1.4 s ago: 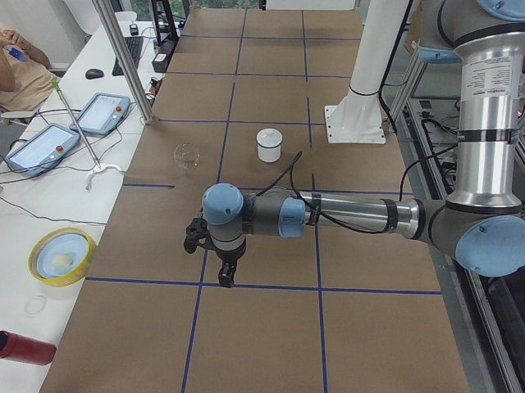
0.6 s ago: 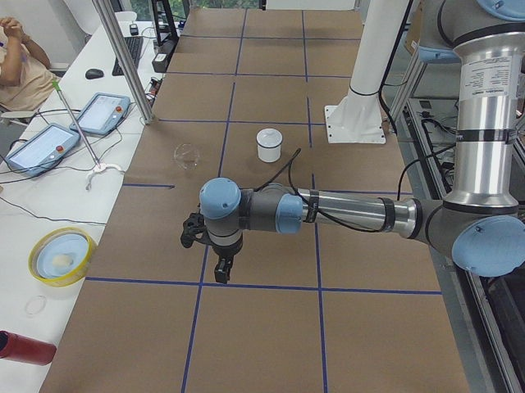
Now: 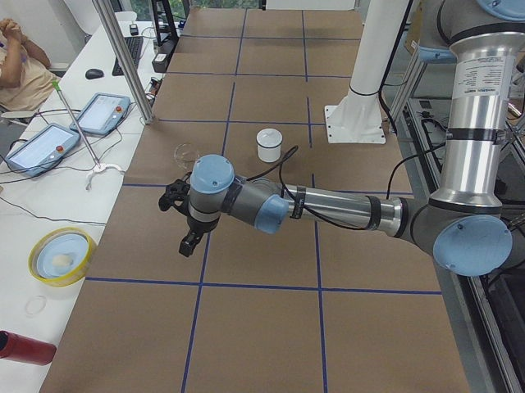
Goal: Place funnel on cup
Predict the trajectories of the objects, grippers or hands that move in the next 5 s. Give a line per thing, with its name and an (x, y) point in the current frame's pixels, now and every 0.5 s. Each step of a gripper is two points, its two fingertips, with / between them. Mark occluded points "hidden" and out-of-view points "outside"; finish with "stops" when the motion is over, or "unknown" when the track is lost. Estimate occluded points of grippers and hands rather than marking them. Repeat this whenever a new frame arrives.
robot's left gripper: (189, 251)/(207, 227) (180, 237)/(197, 213) (208, 200)/(218, 179) (237, 160)/(240, 141) (256, 136)/(254, 120) (264, 137)/(263, 122) (268, 137)/(266, 123) (269, 138)/(268, 125) (270, 139)/(268, 125) (270, 139)/(269, 127) (270, 135)/(270, 130)

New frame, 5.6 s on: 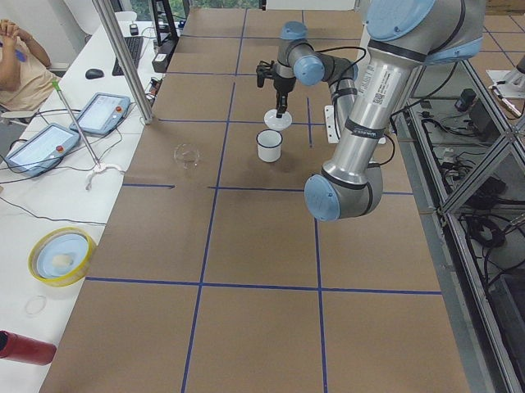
white round lid: (278, 119) (282, 139) (287, 159) (289, 170) stops
robot's left gripper: (279, 118)/(278, 112) (286, 137)/(286, 130) (287, 163)/(288, 157) (290, 170)/(291, 164) (290, 172)/(291, 166) (289, 175)/(290, 169) (288, 173)/(290, 158) (267, 160)/(267, 143) (237, 144)/(231, 124) (207, 140)/(196, 121) (192, 146)/(179, 129)

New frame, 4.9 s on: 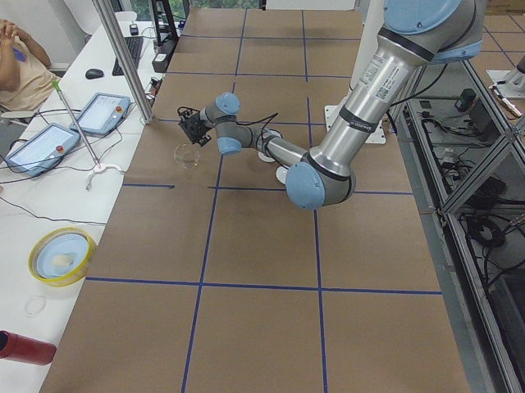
clear glass funnel: (187, 156) (187, 156) (187, 156) (188, 144) (190, 120) (191, 97) (227, 105) (261, 113) (265, 121) (270, 129) (271, 133)
robot's left gripper: (194, 143)/(181, 126) (189, 152)/(176, 135) (183, 152)/(175, 140) (178, 147)/(178, 146) (173, 121)/(172, 121) (183, 85)/(182, 84) (220, 87)/(219, 86) (254, 106)/(254, 106) (259, 113)/(259, 113) (265, 124)/(265, 124) (269, 129)/(268, 128)

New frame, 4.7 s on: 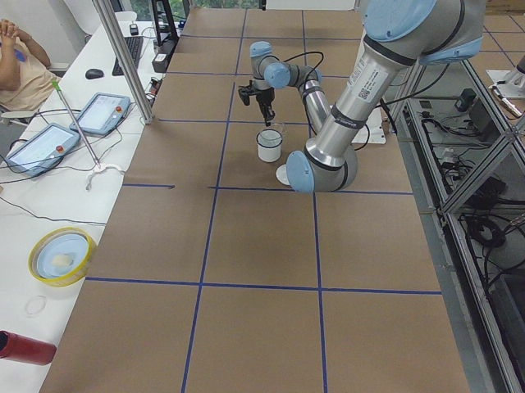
robot's left gripper: (269, 126)/(268, 126) (266, 130)/(266, 129) (266, 129)/(265, 129) (267, 130)/(262, 121) (247, 136)/(246, 121) (214, 193)/(224, 174) (213, 274)/(226, 249) (227, 292)/(237, 262) (229, 290)/(238, 260) (226, 285)/(236, 256) (227, 286)/(237, 256)

